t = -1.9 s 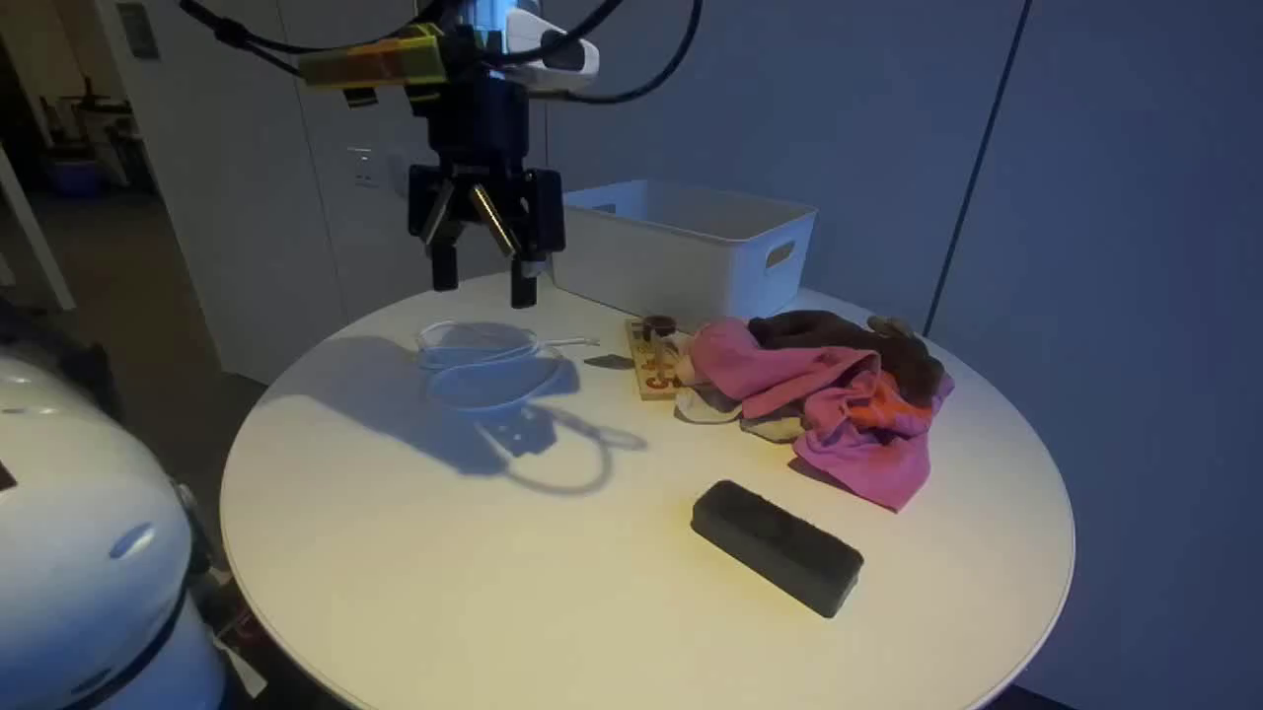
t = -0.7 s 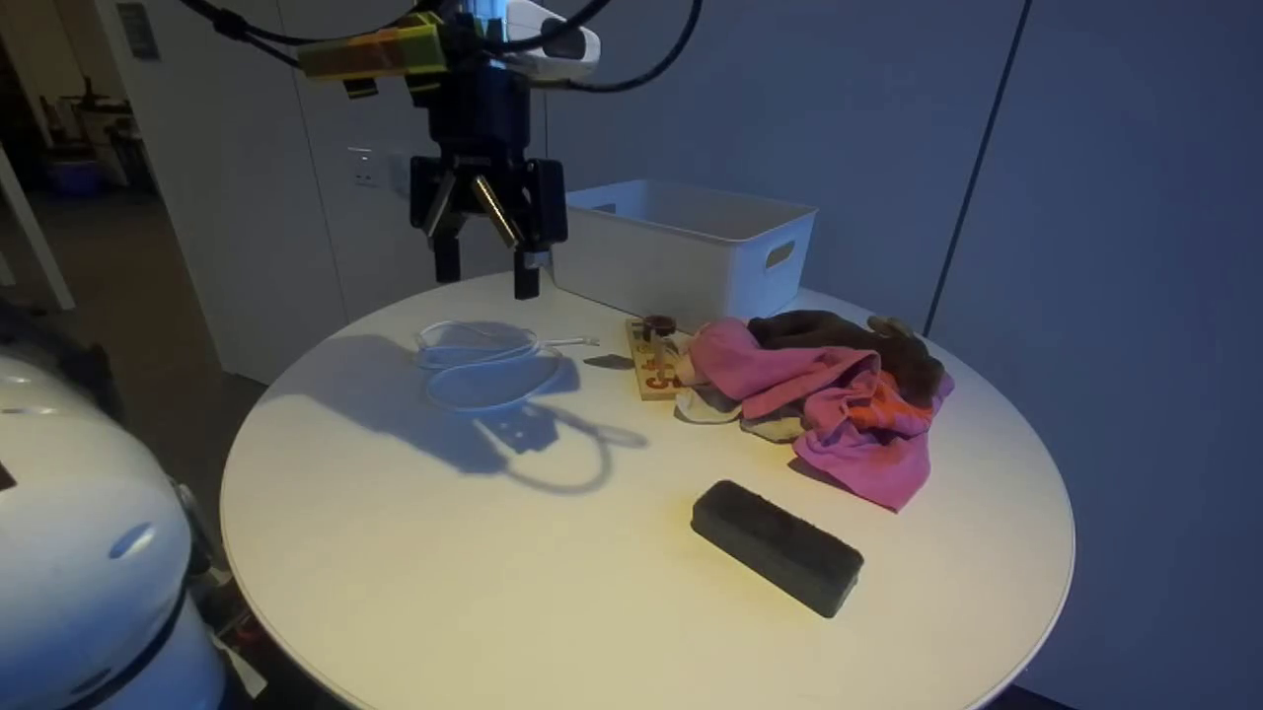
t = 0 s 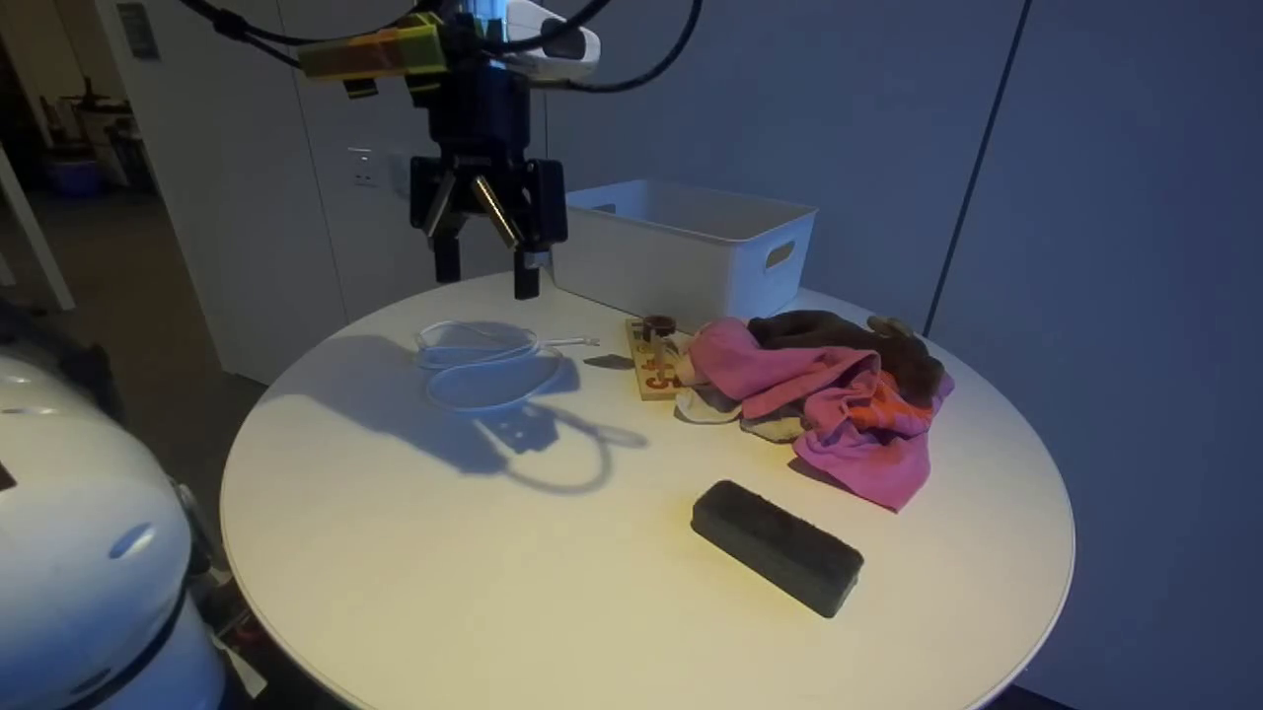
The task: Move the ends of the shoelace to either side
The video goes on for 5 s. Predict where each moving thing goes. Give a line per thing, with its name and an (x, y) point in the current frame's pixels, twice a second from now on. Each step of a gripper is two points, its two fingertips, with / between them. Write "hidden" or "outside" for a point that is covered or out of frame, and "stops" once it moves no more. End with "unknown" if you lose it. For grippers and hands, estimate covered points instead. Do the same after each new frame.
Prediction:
gripper: (530, 296)/(456, 284) (504, 306)/(433, 289) (479, 274)/(415, 269) (467, 313)/(395, 316) (444, 341)/(372, 352) (432, 336)/(371, 359) (445, 303)/(399, 331) (457, 320)/(409, 343) (456, 337)/(418, 353) (443, 345)/(434, 349) (437, 323)/(431, 325)

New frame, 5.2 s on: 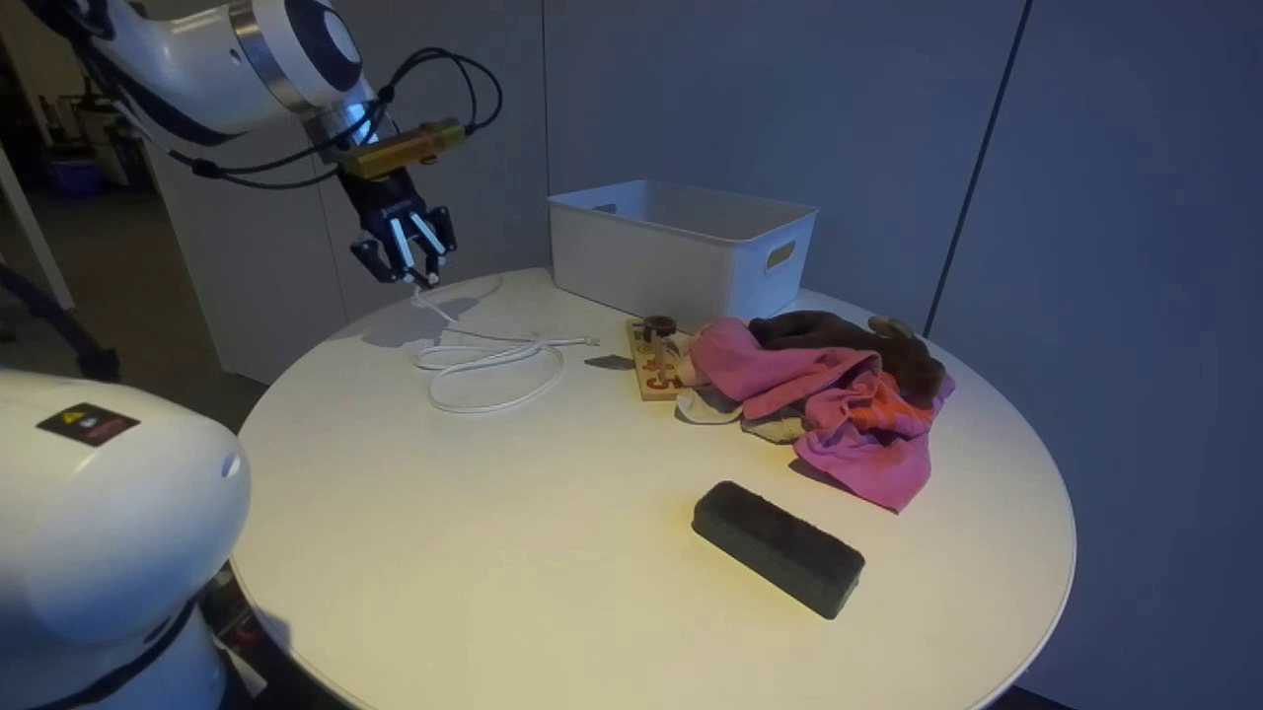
gripper: (437, 288)/(432, 292) (444, 221)/(440, 226) (491, 209)/(488, 215) (506, 207)/(487, 239) (514, 192)/(470, 233) (562, 245)/(507, 266) (534, 288)/(486, 284) (554, 296)/(521, 283) (568, 317)/(552, 297) (572, 341)/(567, 318) (583, 341)/(582, 325)

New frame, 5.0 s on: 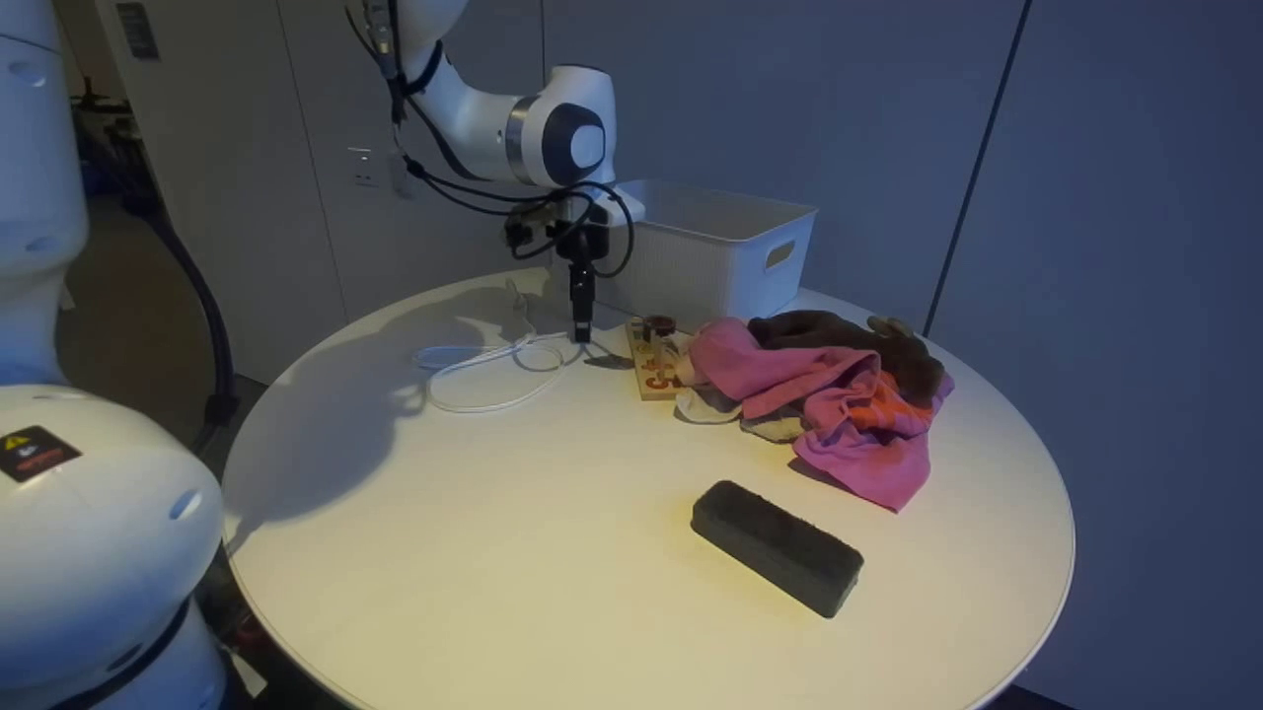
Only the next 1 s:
gripper: (583, 341)/(582, 325) (584, 334)/(584, 332) (579, 313)/(579, 312)

